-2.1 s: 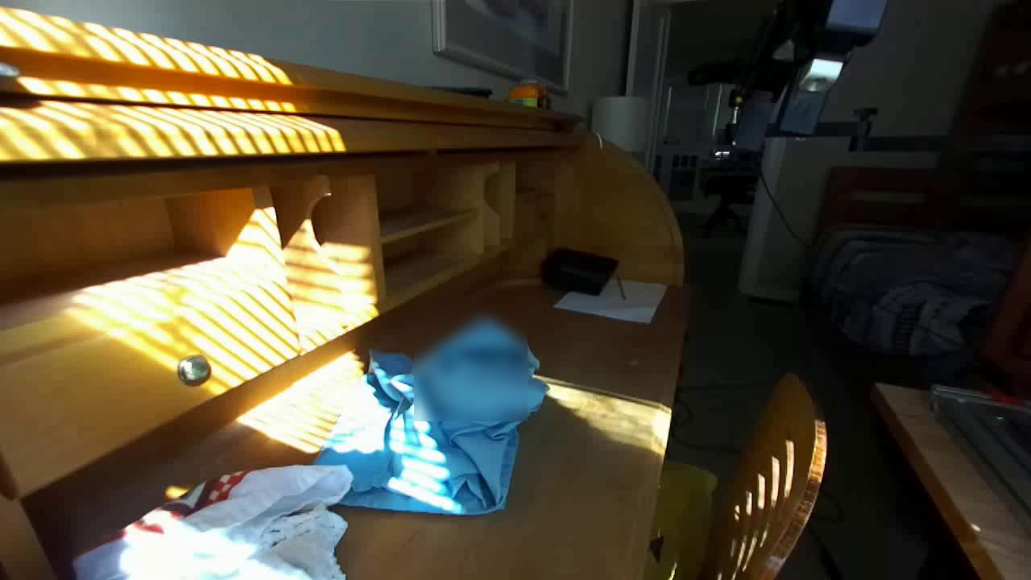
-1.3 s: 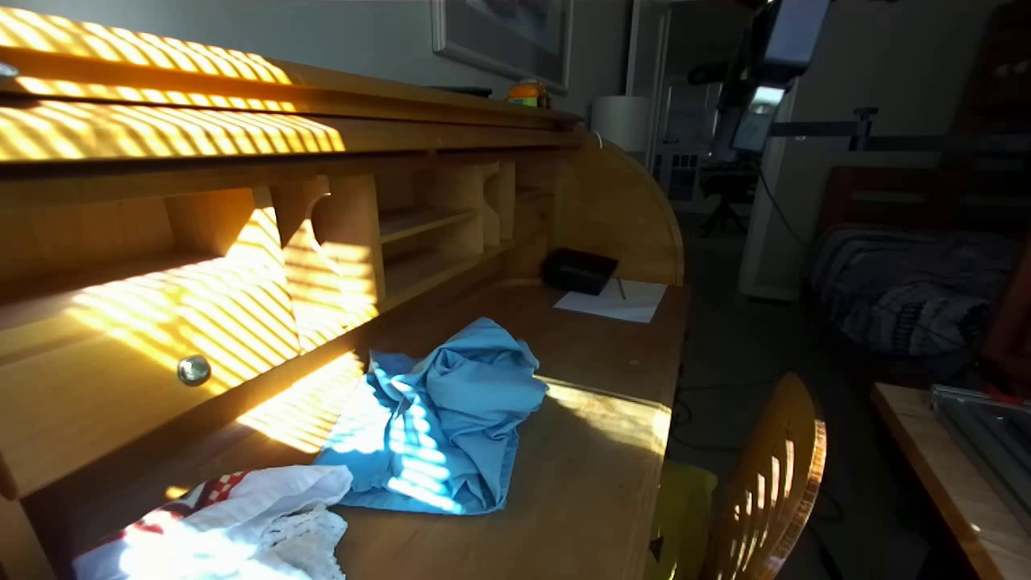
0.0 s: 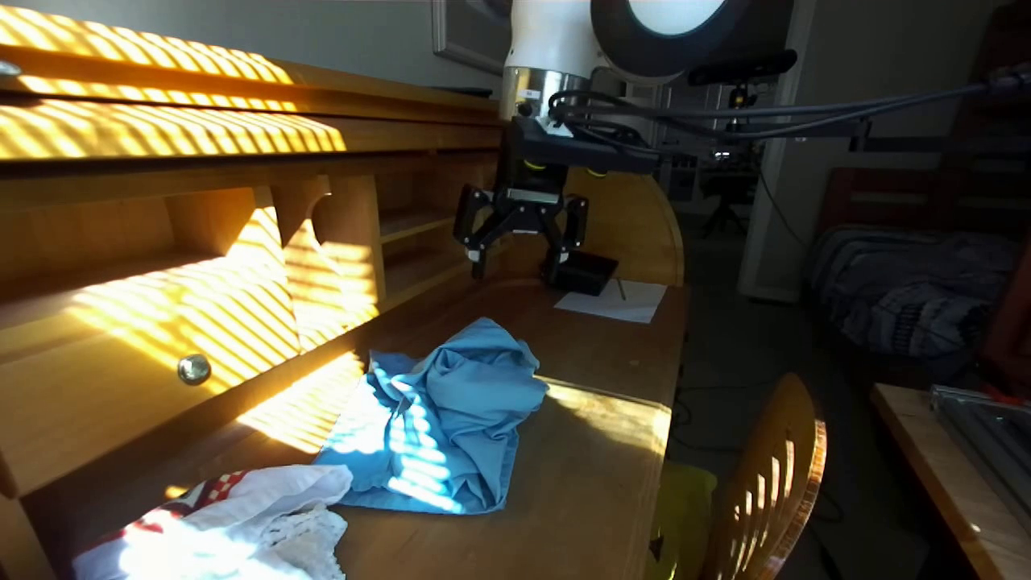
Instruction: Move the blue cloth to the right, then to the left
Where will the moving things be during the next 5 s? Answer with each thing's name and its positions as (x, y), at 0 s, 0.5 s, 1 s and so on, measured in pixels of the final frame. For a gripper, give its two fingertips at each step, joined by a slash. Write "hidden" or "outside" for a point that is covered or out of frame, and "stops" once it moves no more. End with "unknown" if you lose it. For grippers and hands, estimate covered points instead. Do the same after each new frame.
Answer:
blue cloth: (441, 424) (441, 424) (441, 424) (441, 424) (441, 424) (441, 428) (446, 423) (467, 410) (521, 372) (550, 332) (554, 318)
robot gripper: (477, 277)/(549, 284) (456, 306)/(531, 316) (456, 311)/(530, 319) (432, 322)/(506, 334) (424, 343)/(485, 356) (446, 365)/(462, 368) (457, 346)/(464, 346) (503, 307)/(511, 307) (566, 261)/(573, 261) (577, 235)/(584, 237) (564, 241)/(580, 244)

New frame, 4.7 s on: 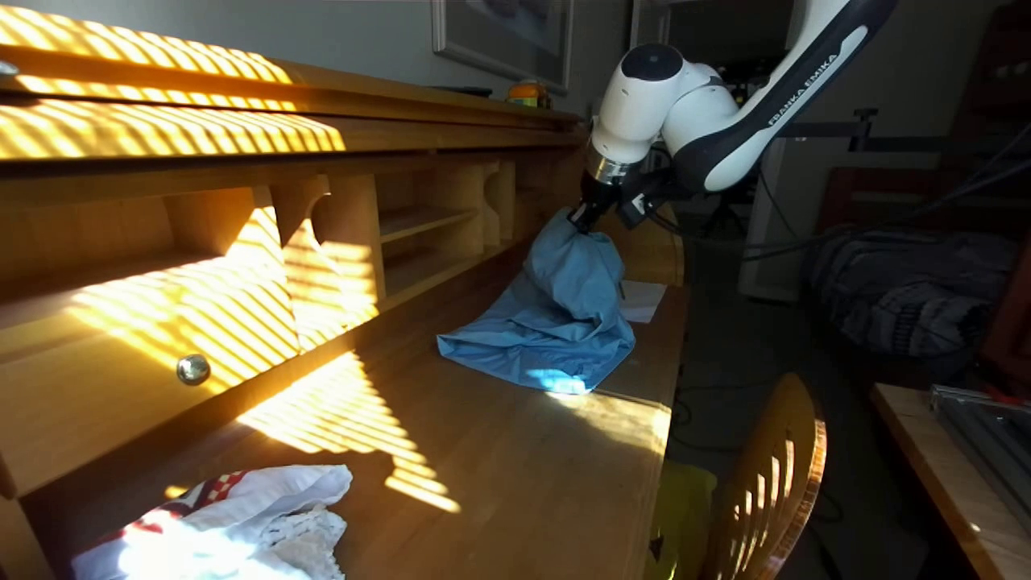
robot gripper: (574, 227)/(582, 230) (555, 253)/(579, 256) (526, 281)/(568, 280) (498, 302)/(552, 294) (503, 304)/(549, 291) (508, 306)/(547, 287) (512, 316)/(541, 291) (503, 325)/(521, 299) (500, 332)/(509, 312) (494, 325)/(497, 320) (485, 342)/(490, 338)

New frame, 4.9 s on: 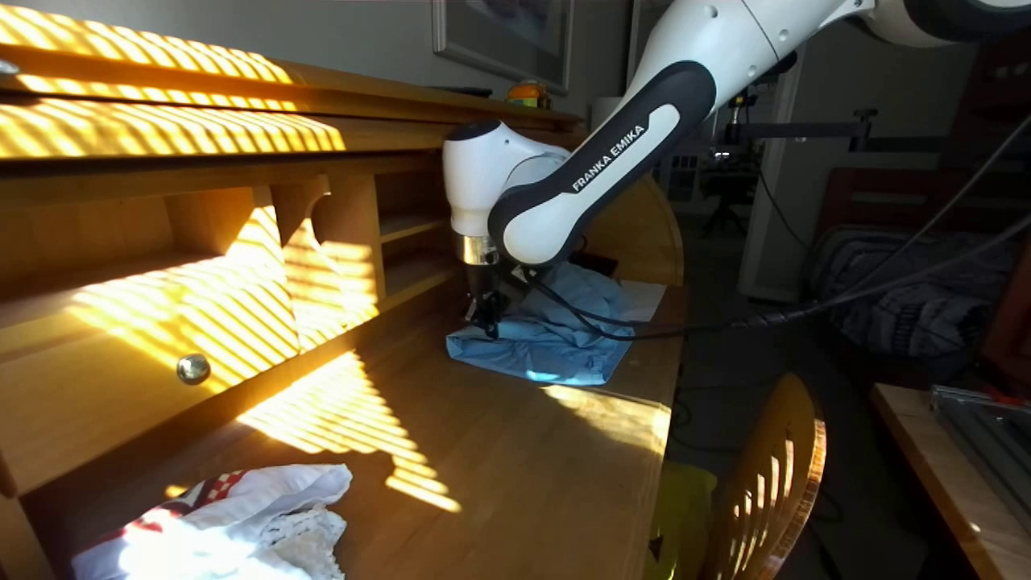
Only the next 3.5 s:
blue cloth: (551, 330) (528, 360) (505, 391) (494, 403) stops
robot gripper: (490, 337)/(495, 333) (458, 372)/(464, 370) (425, 408)/(433, 406) (403, 424)/(420, 419) (387, 418)/(428, 408) (381, 384)/(466, 370) (434, 335)/(522, 324) (495, 306)/(580, 296)

